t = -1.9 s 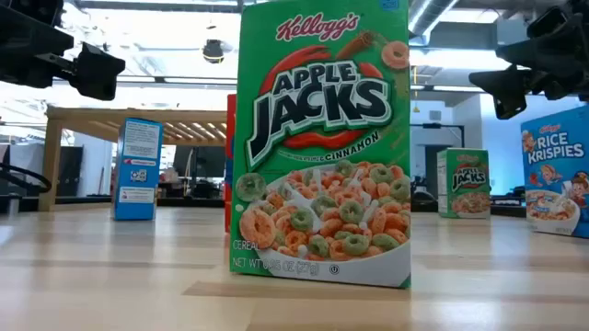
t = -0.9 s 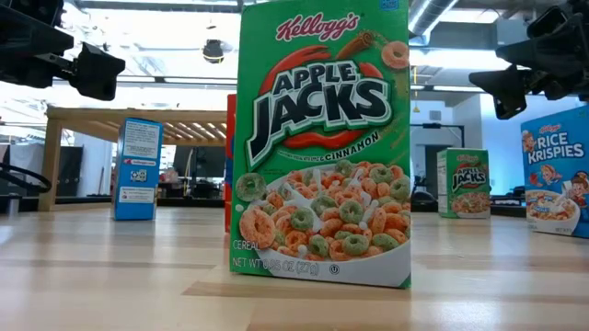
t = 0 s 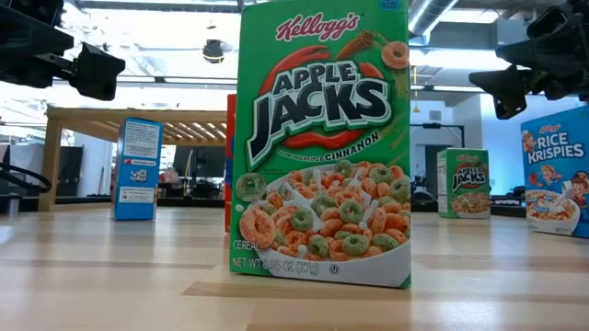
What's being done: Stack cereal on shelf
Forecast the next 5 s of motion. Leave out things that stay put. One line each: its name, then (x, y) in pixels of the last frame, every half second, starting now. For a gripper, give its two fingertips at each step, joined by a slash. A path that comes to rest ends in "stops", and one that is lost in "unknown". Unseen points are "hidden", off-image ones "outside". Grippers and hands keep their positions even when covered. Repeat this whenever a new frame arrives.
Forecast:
robot's right gripper: (497, 56)/(469, 83) (496, 57)/(469, 83) (497, 57)/(469, 83) (497, 57)/(469, 83) (497, 57)/(469, 83) (497, 57)/(469, 83) outside/(472, 28) outside outside (375, 27)/(389, 45) (352, 77)/(369, 95)

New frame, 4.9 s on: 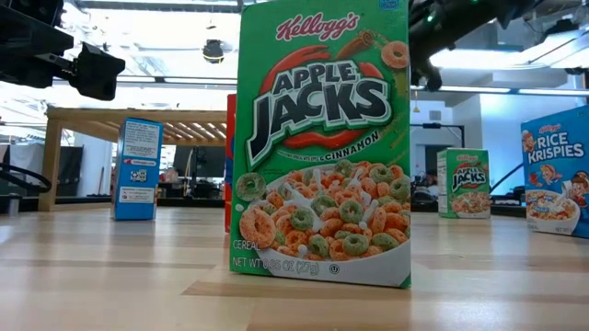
robot's right gripper: (354, 70)/(371, 87) (347, 86)/(369, 109) (349, 81)/(380, 102) (346, 113)/(384, 130) (351, 125)/(391, 140) (349, 162)/(391, 171) (351, 167)/(392, 174) (352, 167)/(392, 174) (358, 168)/(386, 173) (361, 169)/(380, 172) (355, 145)/(371, 148)

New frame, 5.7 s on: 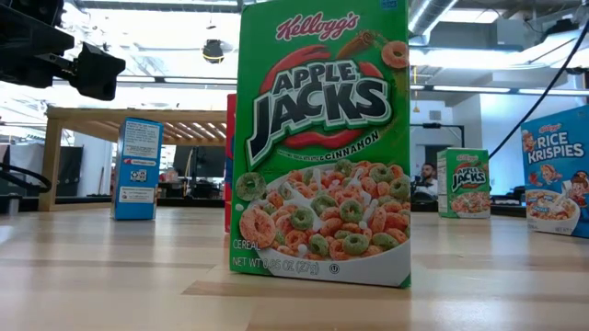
robot's right gripper: (322, 69)/(331, 71) (305, 32)/(313, 36) (283, 34)/(290, 39) (274, 68)/(280, 72) (276, 73)/(280, 77) (276, 79)/(279, 83) (273, 79)/(277, 84) (275, 74)/(281, 78) (285, 57)/(292, 65) (299, 71)/(306, 82) (287, 88)/(295, 98)

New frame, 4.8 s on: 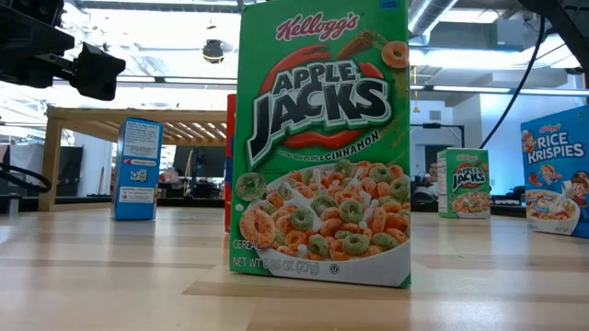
robot's right gripper: (291, 87)/(299, 97) (280, 84)/(288, 93) (275, 79)/(284, 88) (276, 74)/(283, 86) (262, 61)/(268, 73) (248, 75)/(257, 84) (253, 96)/(264, 99) (254, 96)/(267, 99) (254, 96)/(267, 100) (242, 84)/(256, 90) (241, 109)/(256, 111)

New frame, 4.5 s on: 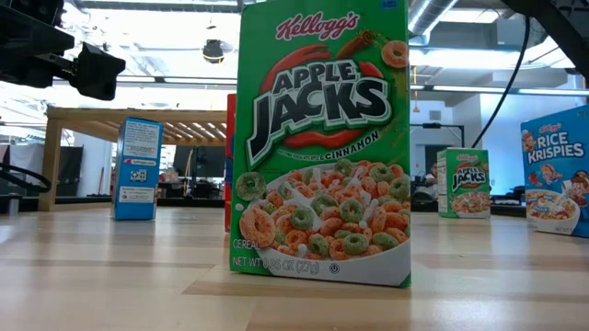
robot's right gripper: (242, 84)/(256, 90) (241, 109)/(256, 111) (242, 107)/(257, 108) (239, 101)/(255, 103) (232, 94)/(248, 97) (243, 102)/(257, 100) (240, 96)/(256, 96) (235, 90)/(252, 90) (237, 70)/(254, 71) (258, 32)/(271, 37) outside/(299, 6)

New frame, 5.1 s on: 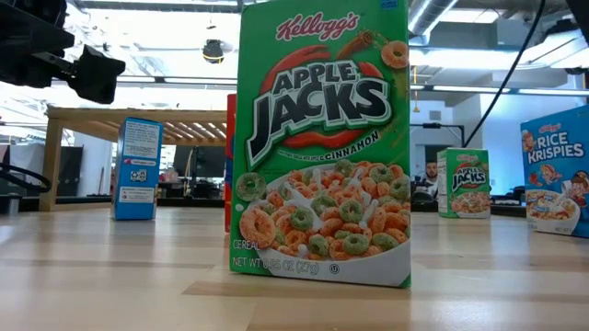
robot's left gripper: (122, 64)/(73, 39) (119, 64)/(68, 35) (129, 69)/(73, 36) (138, 72)/(87, 32) (139, 19)/outside (173, 12)/outside (217, 38)/(200, 1) (248, 62)/(234, 26) (281, 91)/(266, 56) (289, 114)/(273, 85) (281, 125)/(266, 101)
robot's right gripper: outside/(304, 1) outside outside outside outside outside outside outside stops

